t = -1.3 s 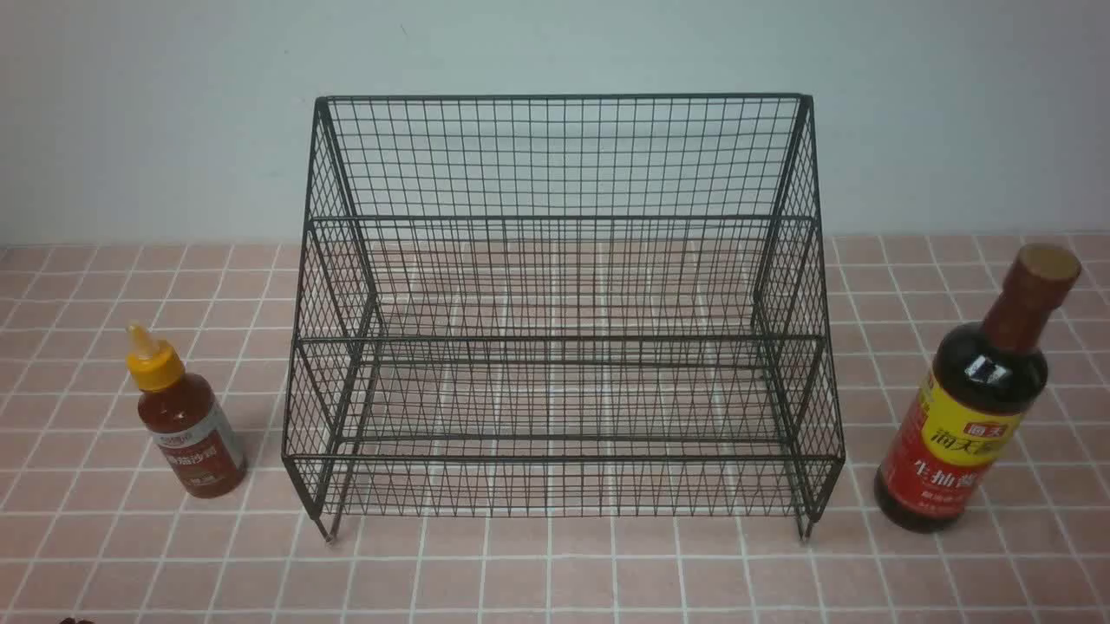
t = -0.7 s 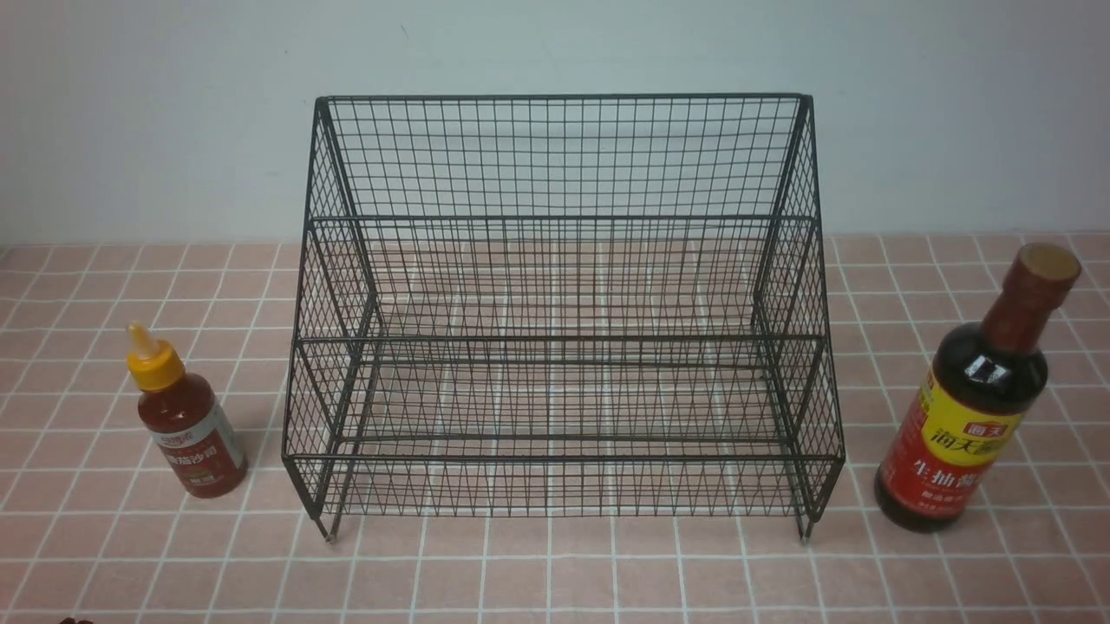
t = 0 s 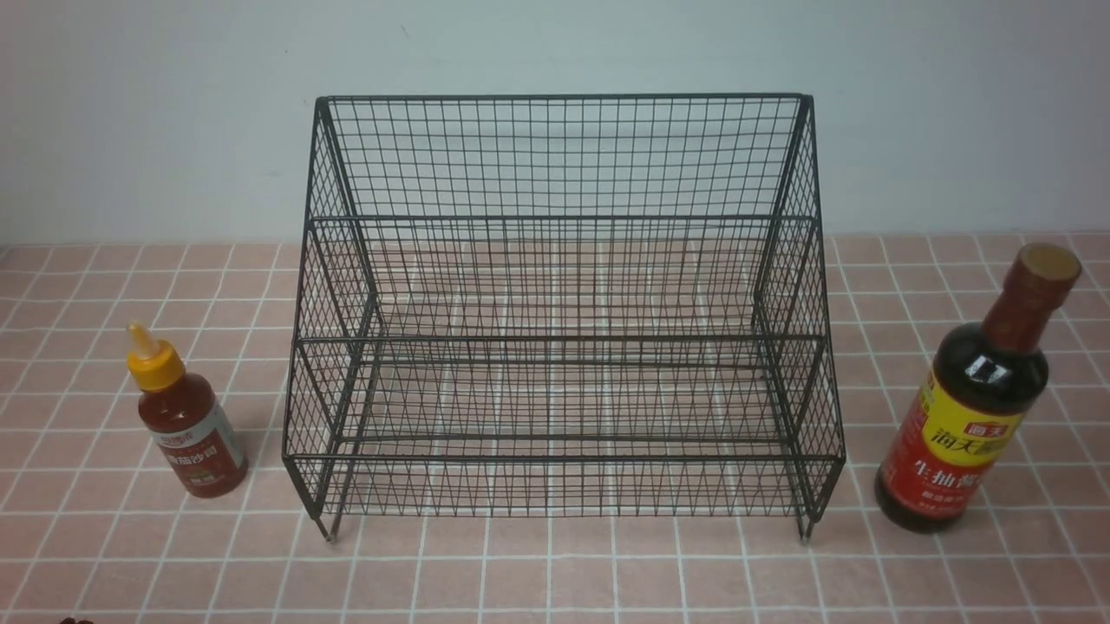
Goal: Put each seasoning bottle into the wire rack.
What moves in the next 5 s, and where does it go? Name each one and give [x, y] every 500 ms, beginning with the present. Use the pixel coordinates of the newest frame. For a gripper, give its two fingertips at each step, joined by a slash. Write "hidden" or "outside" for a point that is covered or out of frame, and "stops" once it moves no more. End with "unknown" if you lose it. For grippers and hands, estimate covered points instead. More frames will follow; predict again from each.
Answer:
dark soy sauce bottle: [971, 397] [971, 397] [971, 397] [971, 397] [957, 260] [942, 124] [872, 118] [765, 199] [730, 269] [715, 298] [699, 289]
robot's right gripper: outside outside outside [985, 198]/[1063, 205] [960, 262]/[1004, 259] outside outside outside [721, 91]/[760, 90] [697, 140]/[735, 137] [682, 103]/[740, 99]

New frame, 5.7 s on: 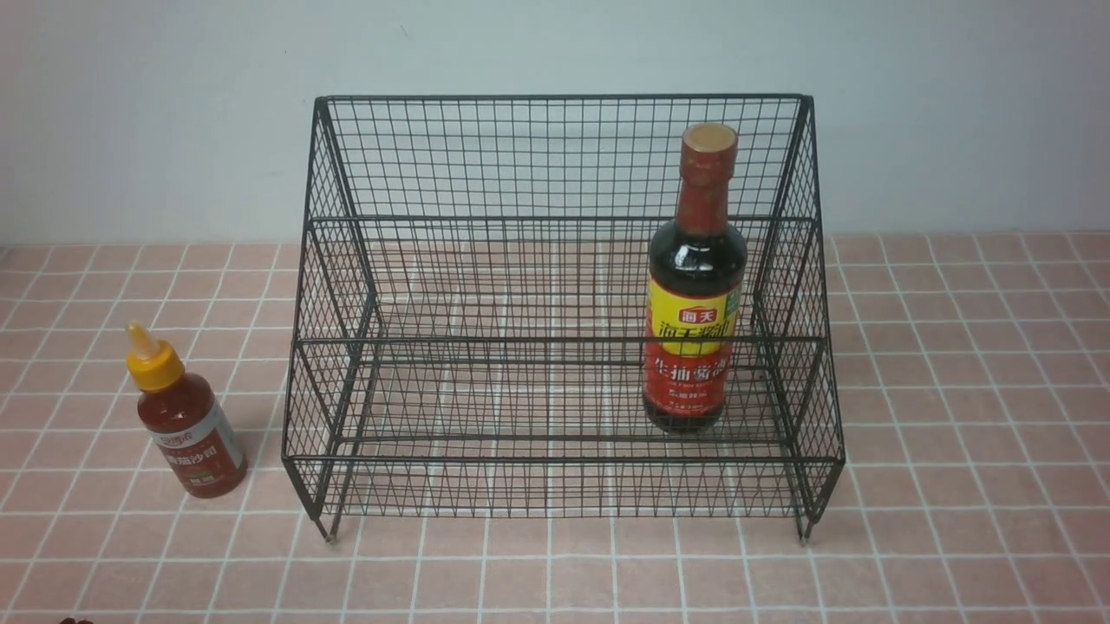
robot's left gripper: outside outside outside outside outside outside outside outside [62, 613]/[62, 613] outside outside

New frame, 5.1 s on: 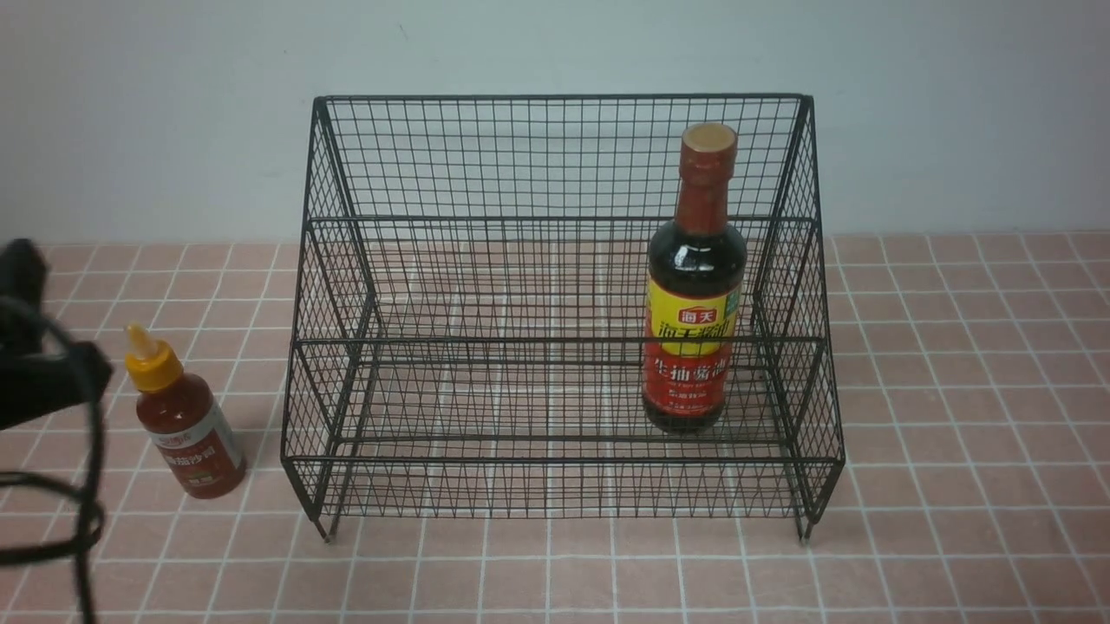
red sauce bottle with yellow cap: [184, 419] [184, 419] [184, 419] [184, 419] [182, 412] [175, 373] [229, 302] [364, 319] [416, 350] [420, 411] [420, 415]
robot's left gripper: outside/[30, 250] [21, 274]/[111, 260] [81, 319]/[161, 307] [97, 321]/[164, 311] [148, 309]/[165, 307] [142, 251]/[160, 251] [132, 61]/[154, 63] [368, 156]/[387, 162] [441, 218]/[457, 224] [441, 292]/[456, 298] [433, 317]/[473, 330]

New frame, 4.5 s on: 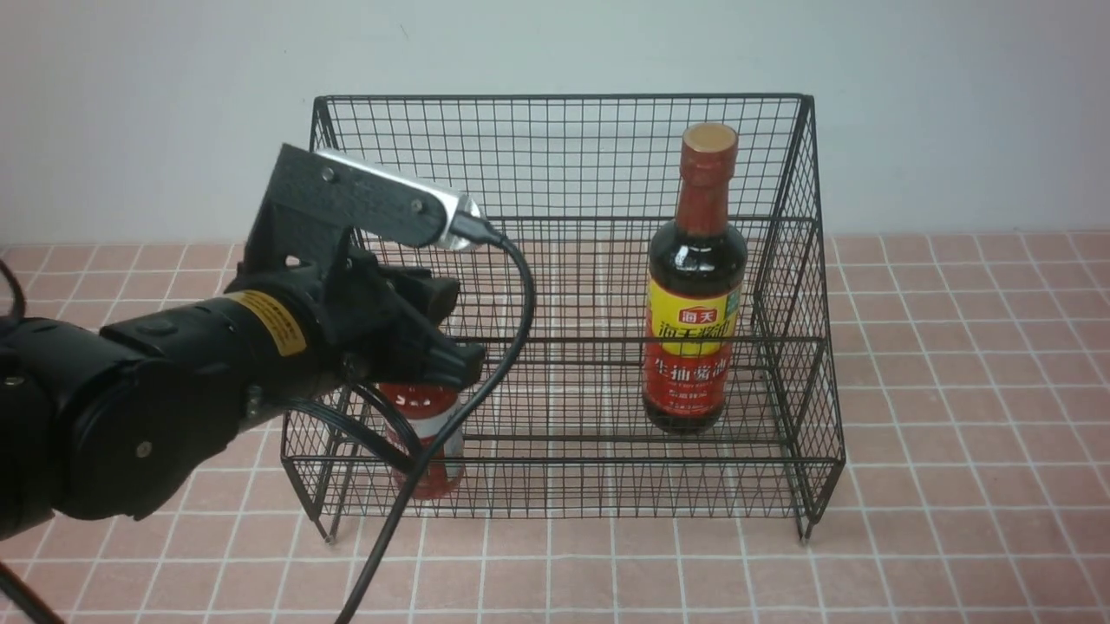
robot's left gripper: [441, 292]/[456, 298] [433, 317]/[473, 330] [388, 235]/[433, 248] [193, 195]/[193, 195] [78, 188]/[78, 188] outside [8, 547]/[8, 547] outside stops

